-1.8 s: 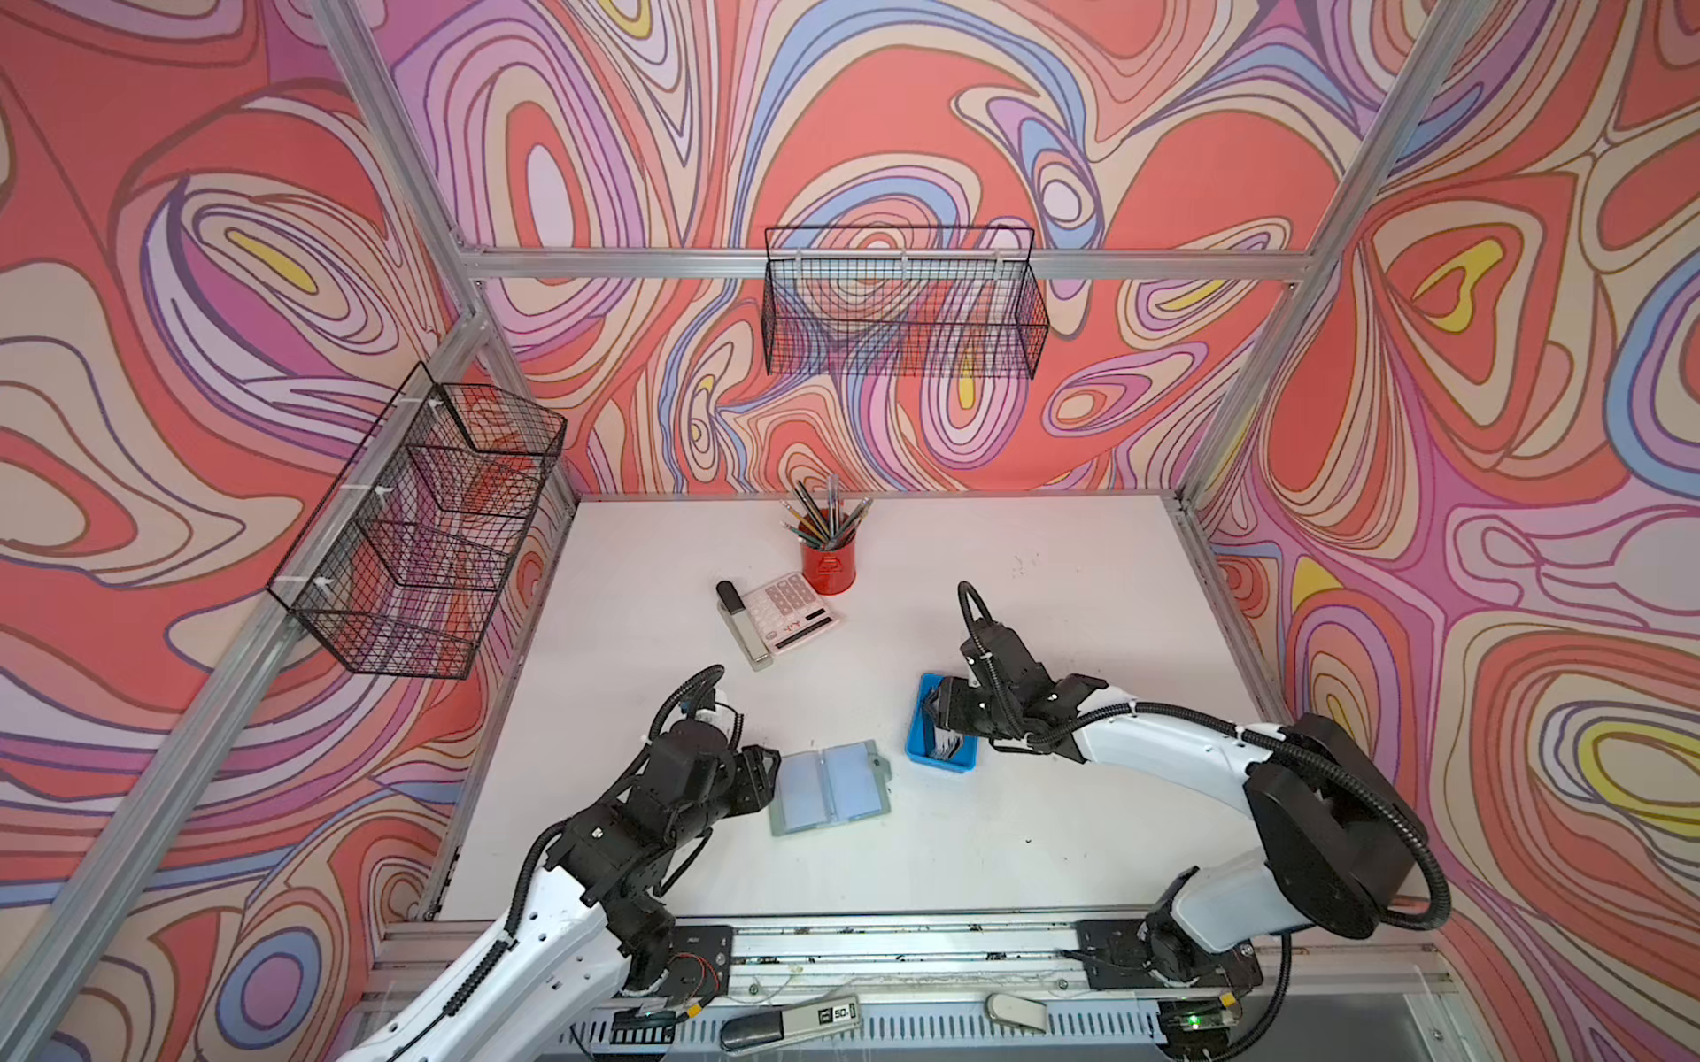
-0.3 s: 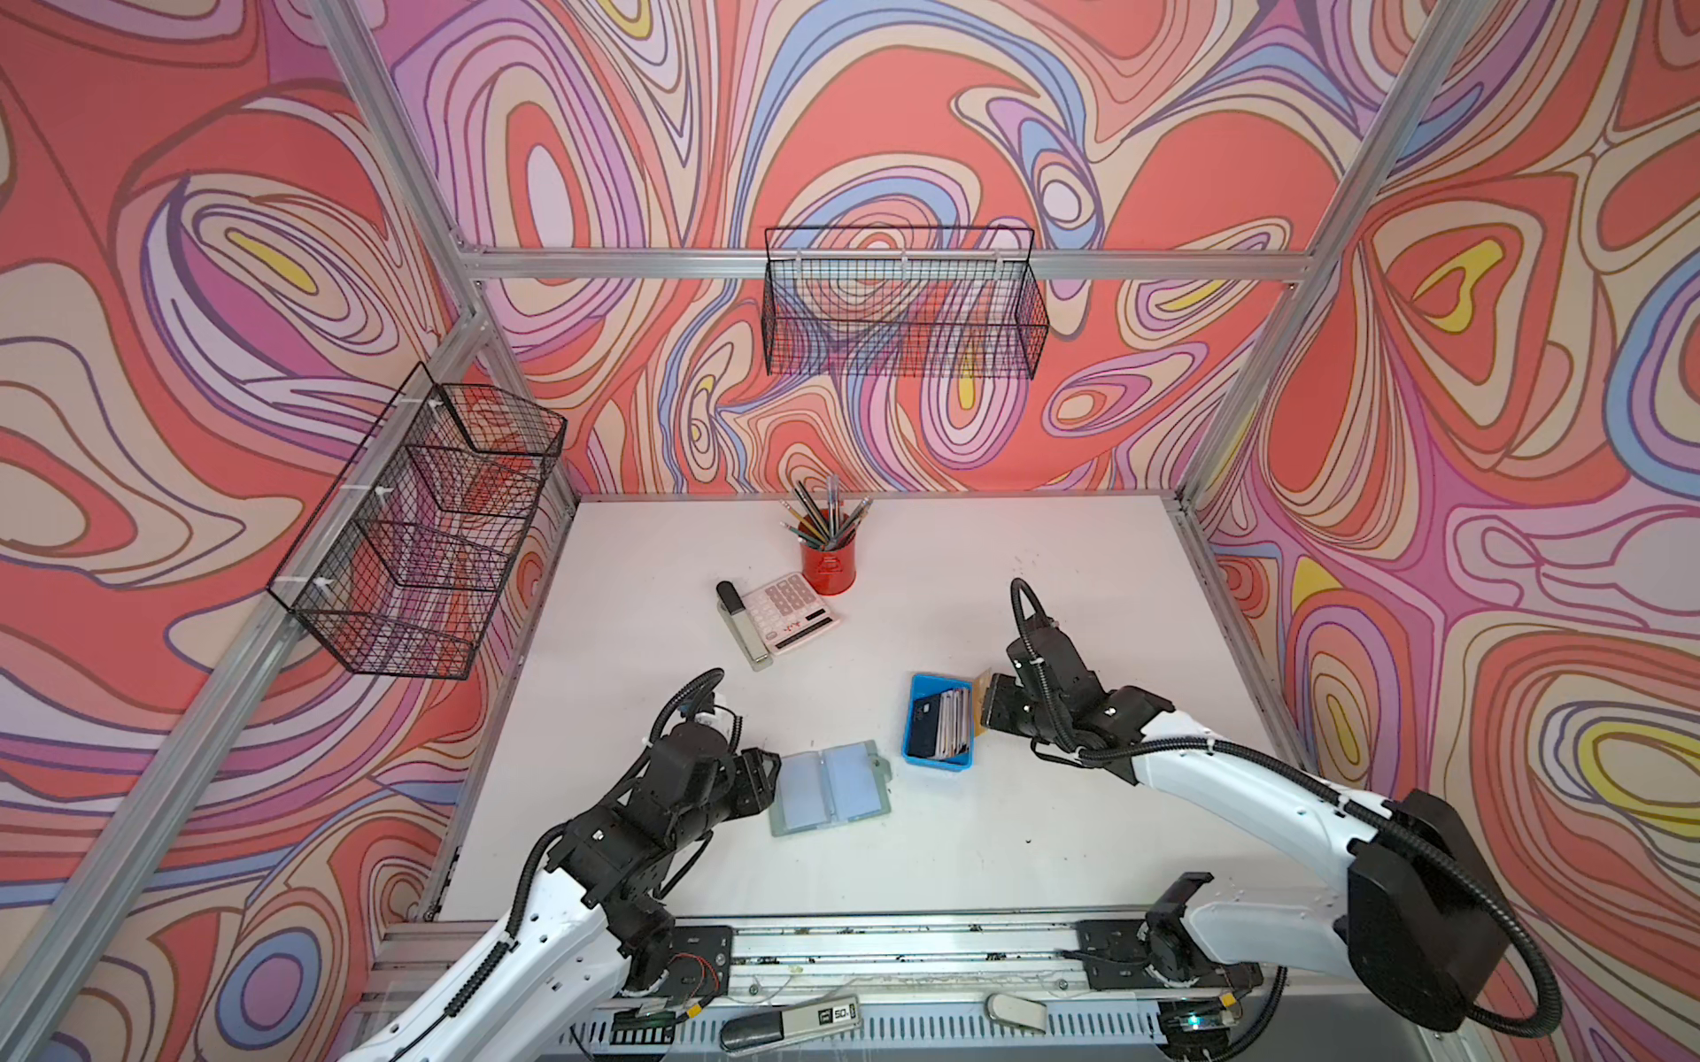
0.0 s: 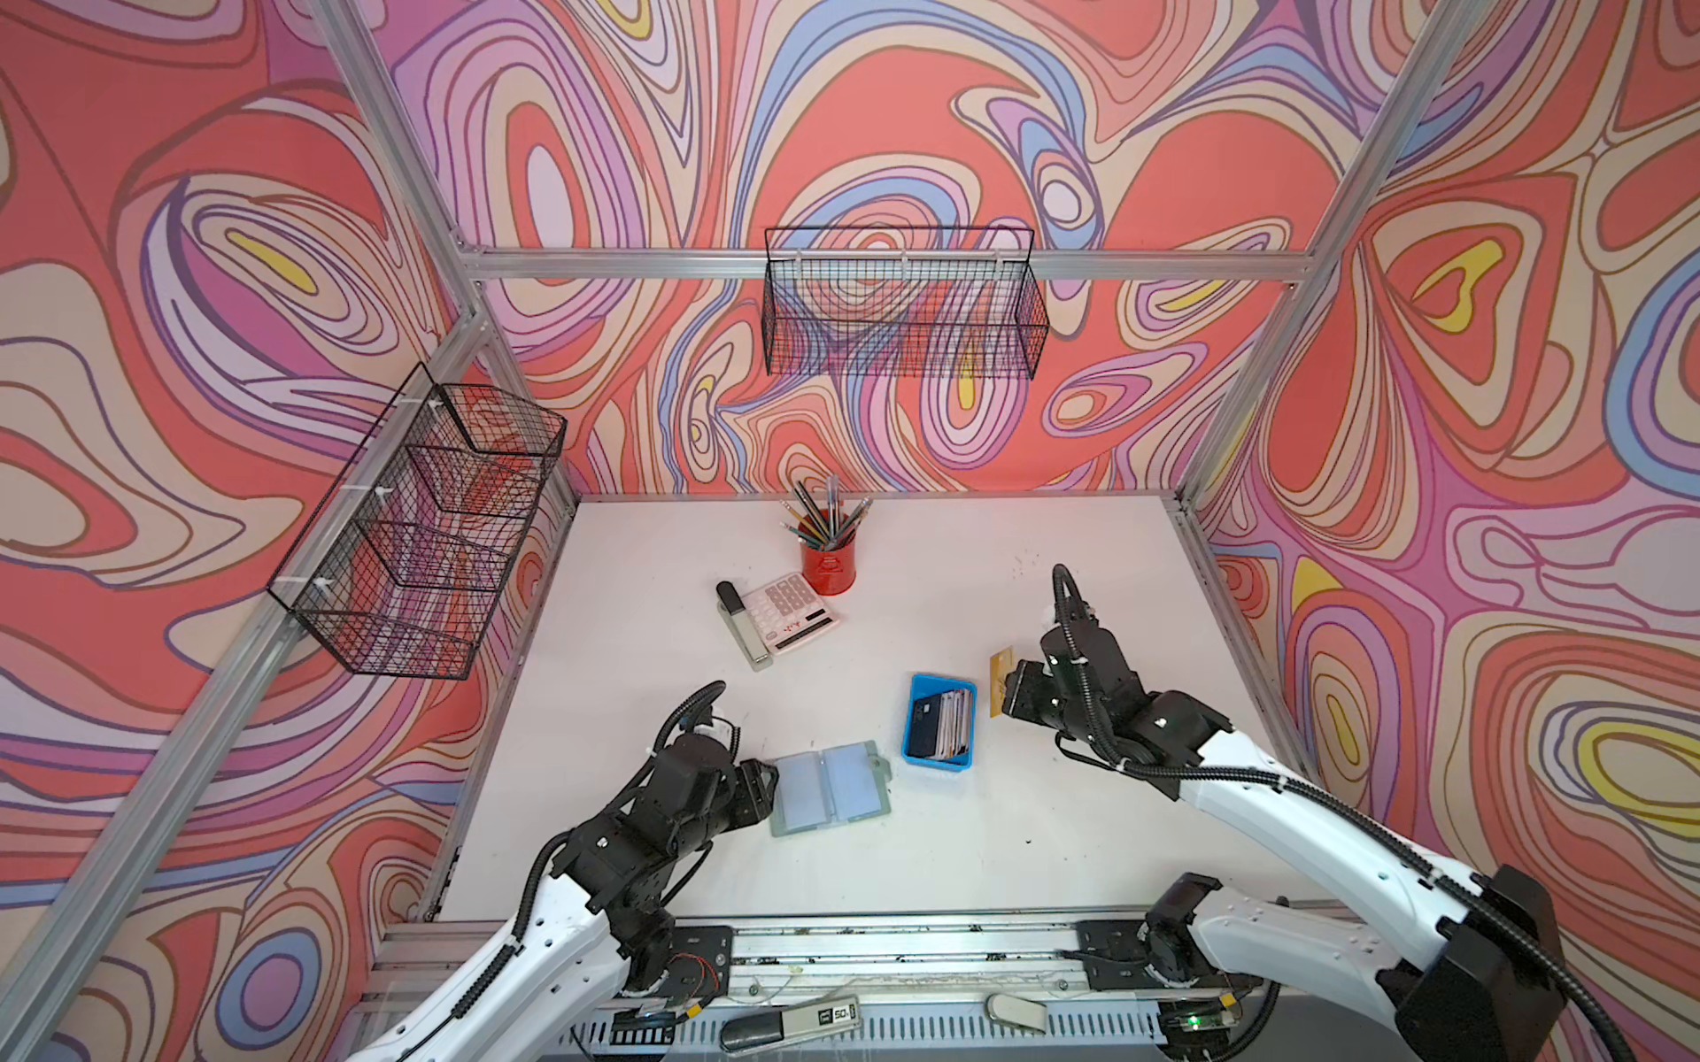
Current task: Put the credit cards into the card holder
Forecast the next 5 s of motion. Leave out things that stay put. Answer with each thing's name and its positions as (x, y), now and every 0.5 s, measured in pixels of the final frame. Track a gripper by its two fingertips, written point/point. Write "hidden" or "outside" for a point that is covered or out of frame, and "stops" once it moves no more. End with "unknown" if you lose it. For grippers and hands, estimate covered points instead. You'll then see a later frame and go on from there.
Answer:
yellow credit card: (1004, 682) (887, 741) (826, 754) (831, 759) (832, 765) (827, 772) (824, 777) (826, 782) (818, 787) stops
robot's left gripper: (745, 780)/(776, 771) (737, 799)/(766, 788) (730, 814)/(759, 802) (732, 811)/(759, 799) (750, 804)/(777, 793) (754, 800)/(781, 789) (758, 800)/(784, 789) stops
robot's right gripper: (1008, 679)/(1008, 679) (898, 734)/(898, 734) (833, 751)/(833, 751) (823, 765)/(823, 765) (843, 761)/(843, 761) (837, 766)/(837, 766) (832, 772)/(832, 772) (833, 781)/(833, 781) (830, 786)/(830, 786) (818, 787)/(818, 787) (813, 788)/(822, 789)

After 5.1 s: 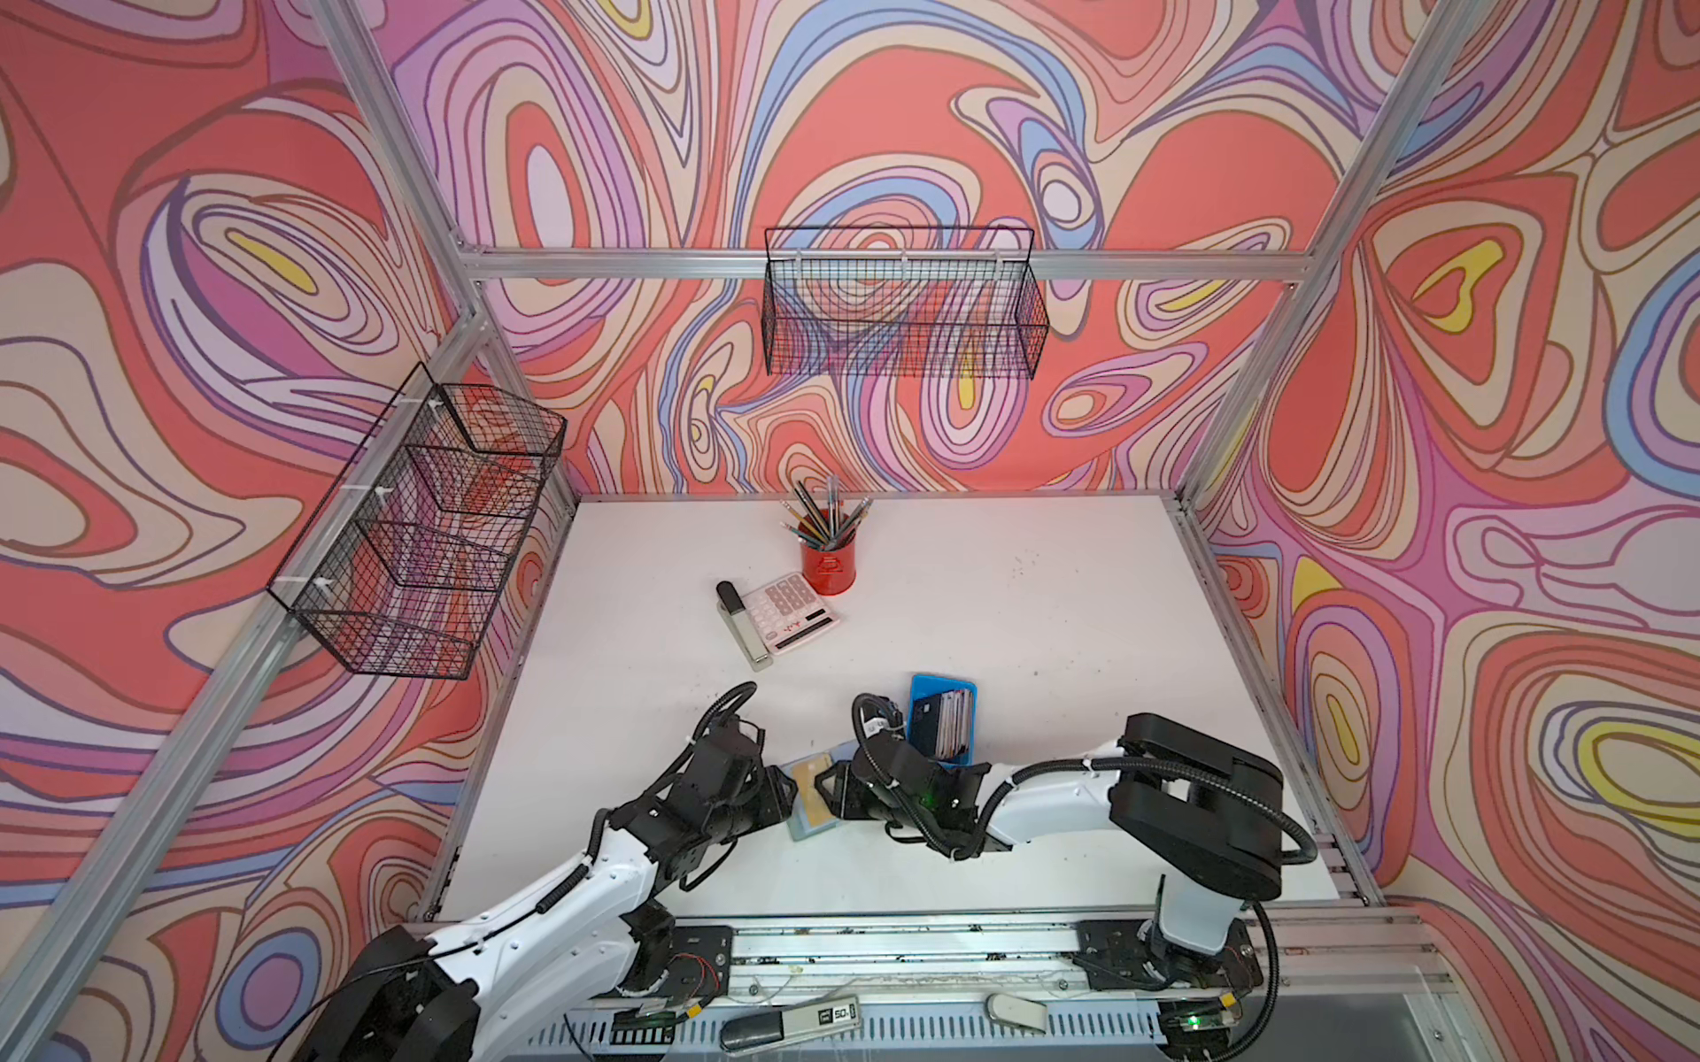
robot's left gripper: (770, 795)/(795, 786) (777, 794)/(801, 785) (774, 787)/(797, 778) (766, 785)/(790, 776) (765, 788)/(783, 781) (765, 789)/(782, 782) (763, 792)/(785, 783) (736, 803)/(776, 786) stops
robot's right gripper: (816, 781)/(835, 782) (821, 783)/(834, 783) (807, 793)/(817, 793) (806, 796)/(823, 795) (807, 795)/(823, 794) (804, 797)/(816, 796) (798, 797)/(809, 796) (855, 757)/(873, 756) (878, 766)/(898, 765) stops

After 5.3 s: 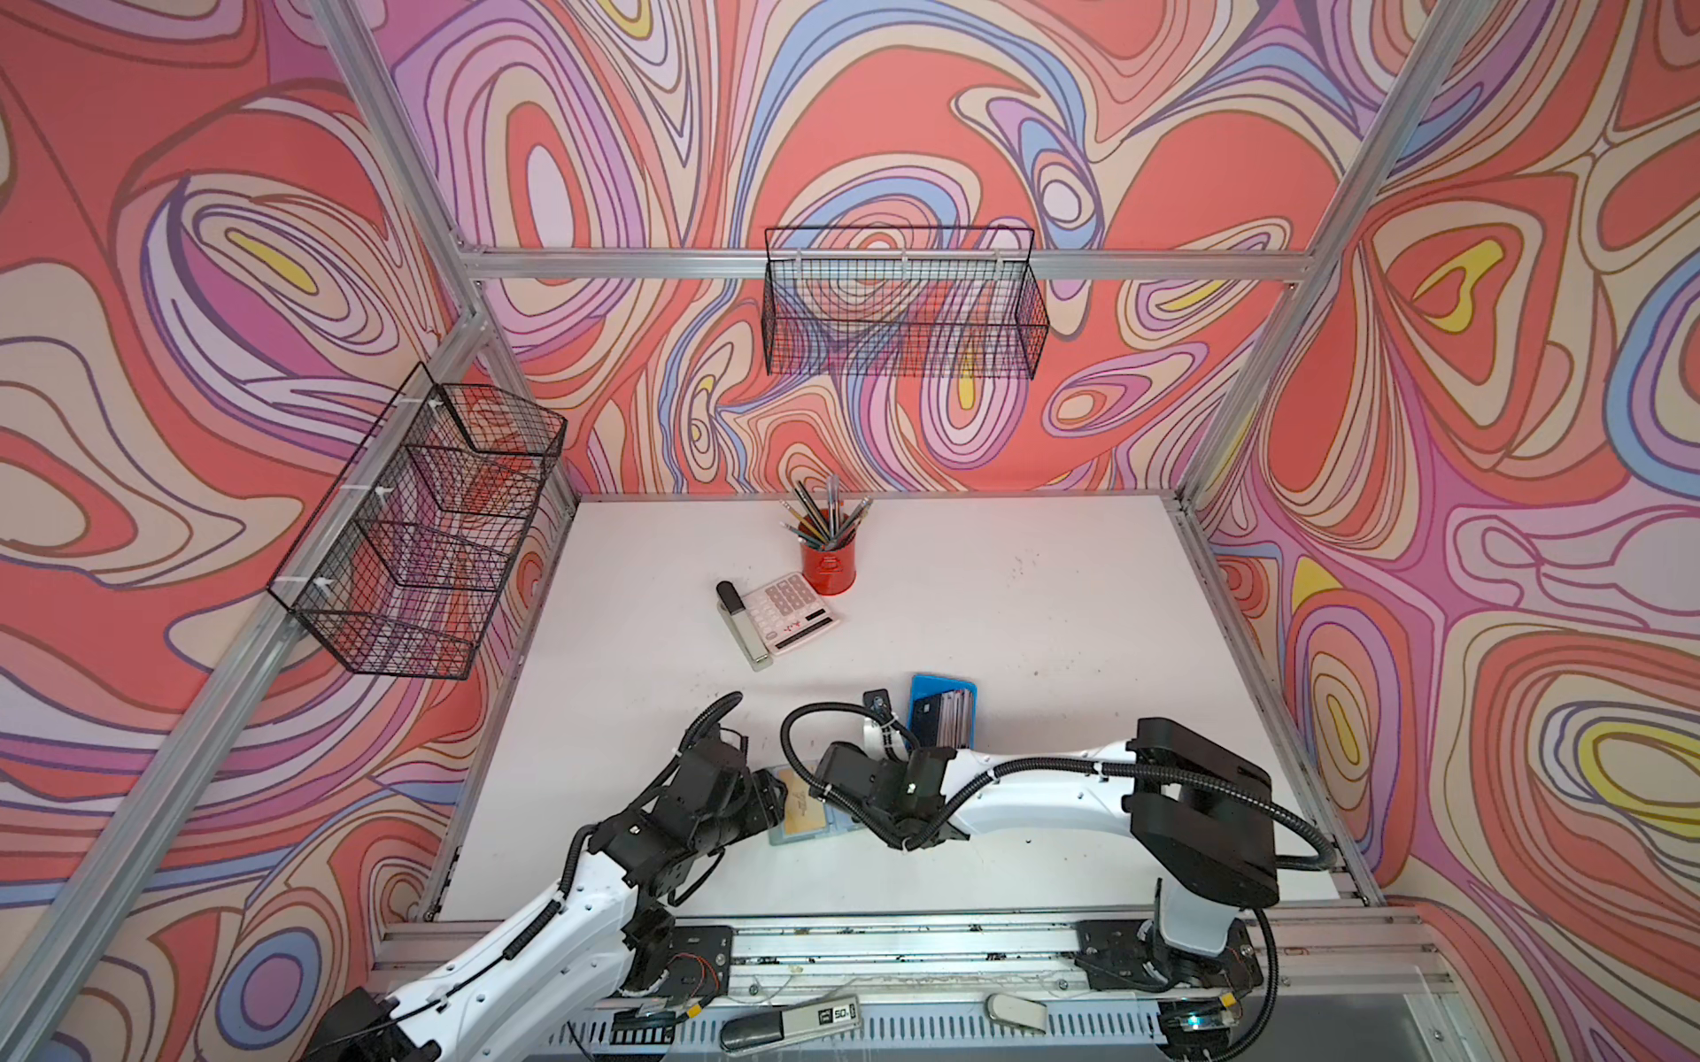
robot's left gripper: (748, 804)/(784, 789) (749, 804)/(785, 790) (750, 805)/(785, 790) (751, 805)/(786, 790) (751, 805)/(786, 790) (751, 805)/(786, 790) (752, 803)/(787, 788) (753, 802)/(788, 787) (757, 799)/(793, 784) (775, 798)/(810, 784) (805, 778)/(835, 768)
robot's right gripper: (869, 771)/(888, 767) (875, 769)/(885, 767) (875, 765)/(885, 763) (877, 763)/(883, 762) (877, 761)/(881, 760) (876, 761)/(882, 760) (880, 762)/(883, 762) (888, 765)/(888, 765) (882, 772)/(882, 772) (854, 775)/(854, 775) (841, 774)/(841, 774)

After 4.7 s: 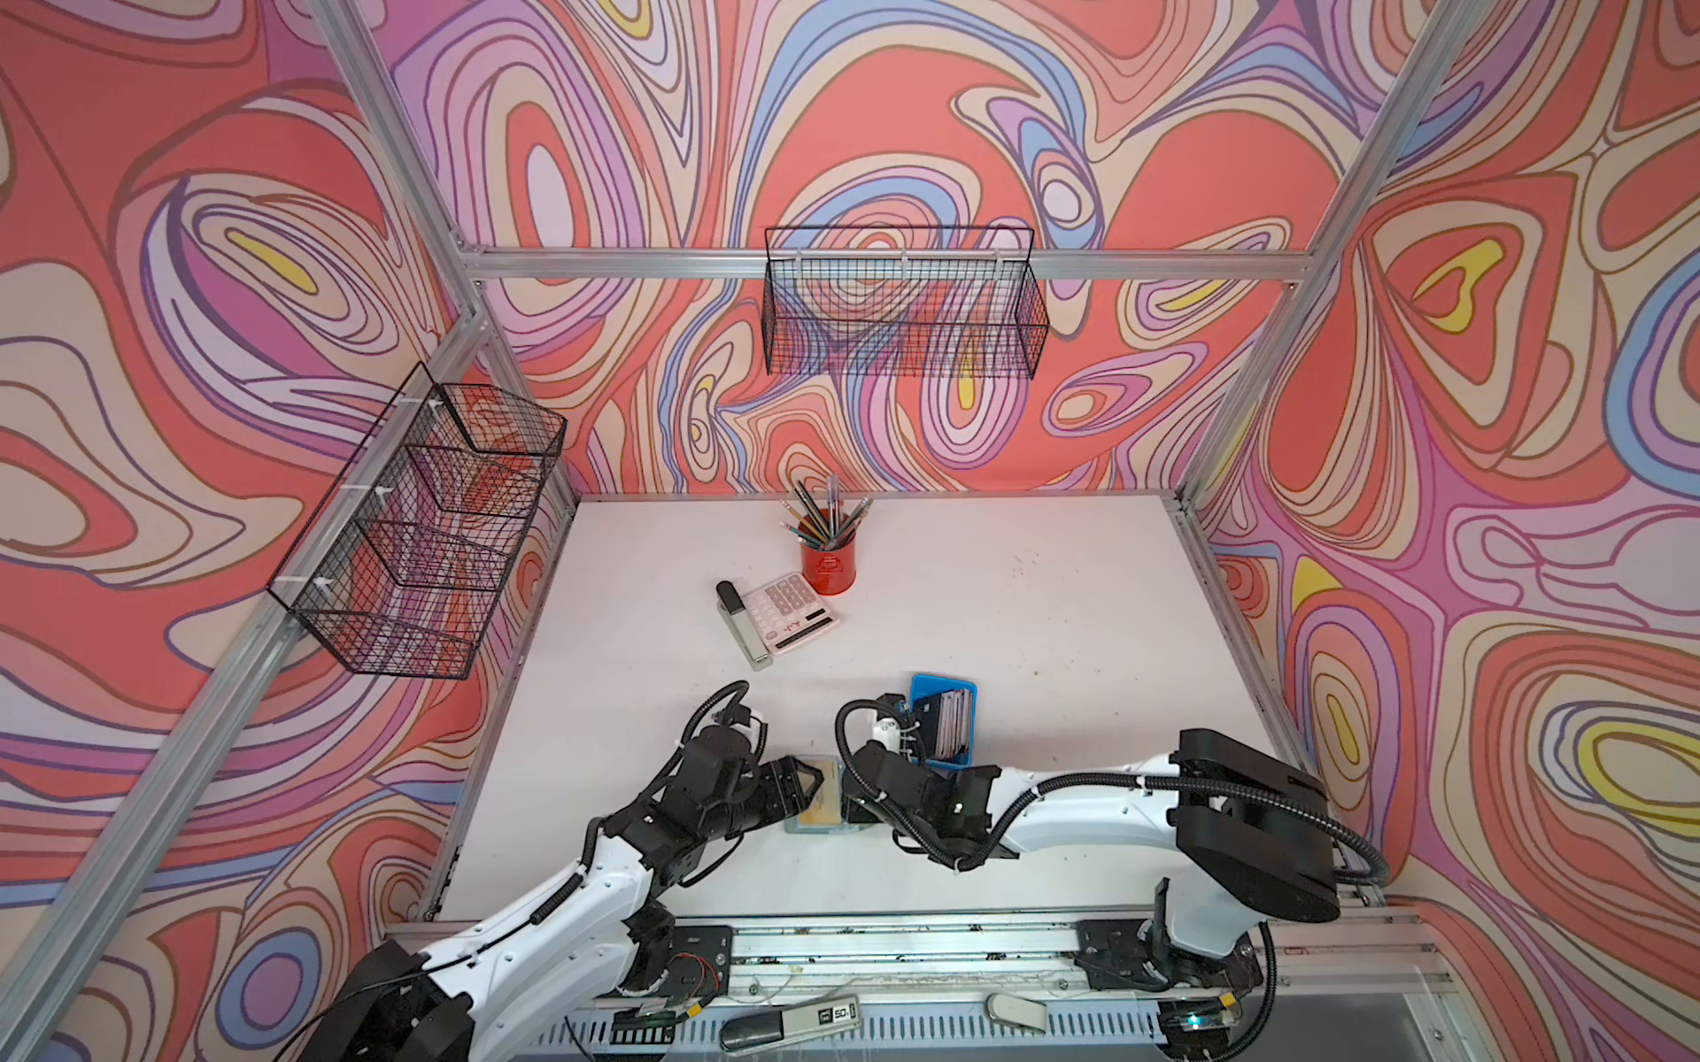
robot's left gripper: (789, 790)/(821, 777) (819, 773)/(846, 765) (828, 773)/(853, 767) (851, 781)/(879, 777) (863, 777)/(893, 774) (860, 774)/(890, 772) (856, 770)/(887, 767) (846, 753)/(878, 750) (810, 772)/(845, 769) (804, 798)/(835, 794) (811, 793)/(840, 790)
robot's right gripper: (848, 775)/(848, 775) (840, 775)/(840, 775) (870, 780)/(870, 780) (890, 781)/(890, 781) (905, 777)/(905, 777) (899, 775)/(899, 775) (881, 789)/(881, 789) (875, 790)/(875, 790) (874, 789)/(874, 789) (875, 782)/(875, 782) (873, 768)/(873, 768)

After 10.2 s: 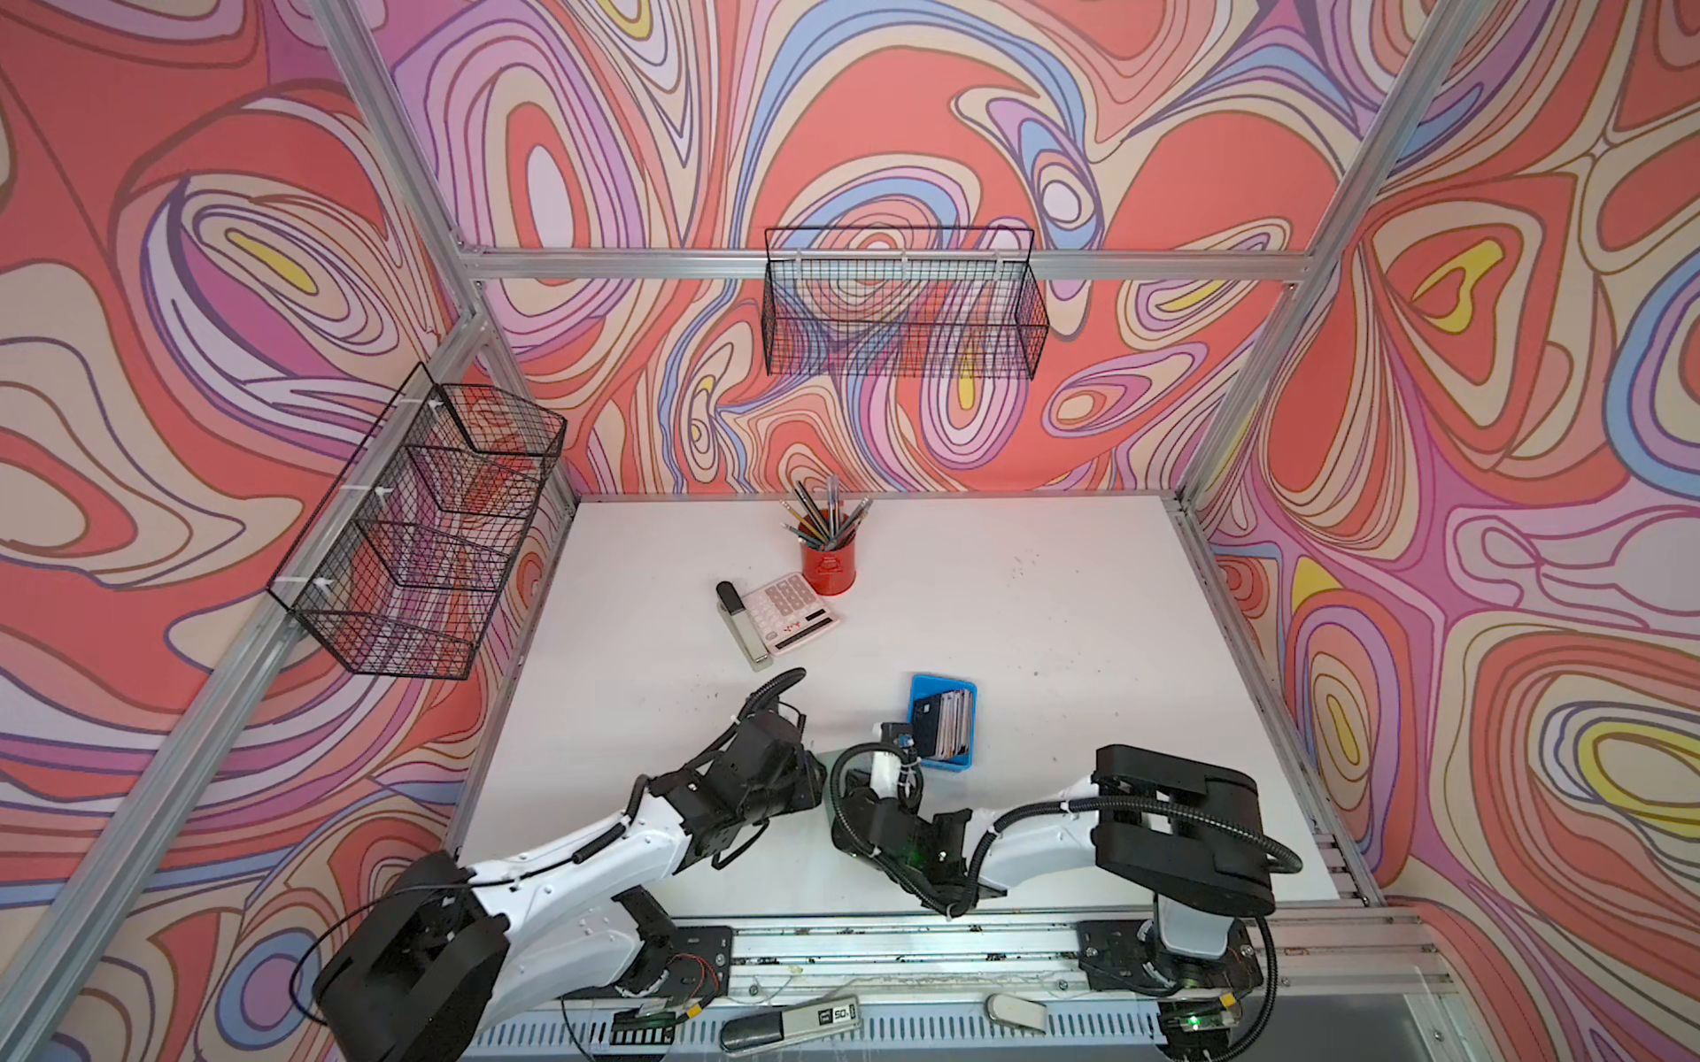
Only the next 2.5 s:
robot's left gripper: (802, 776)/(825, 771) (703, 703)/(769, 681) (635, 652)/(707, 636) (606, 676)/(673, 658) (633, 651)/(699, 642) (634, 641)/(699, 634)
robot's right gripper: (849, 779)/(852, 779) (830, 683)/(884, 680) (1050, 591)/(1117, 611) (1078, 633)/(1142, 647) (1098, 614)/(1156, 628) (1085, 610)/(1146, 623)

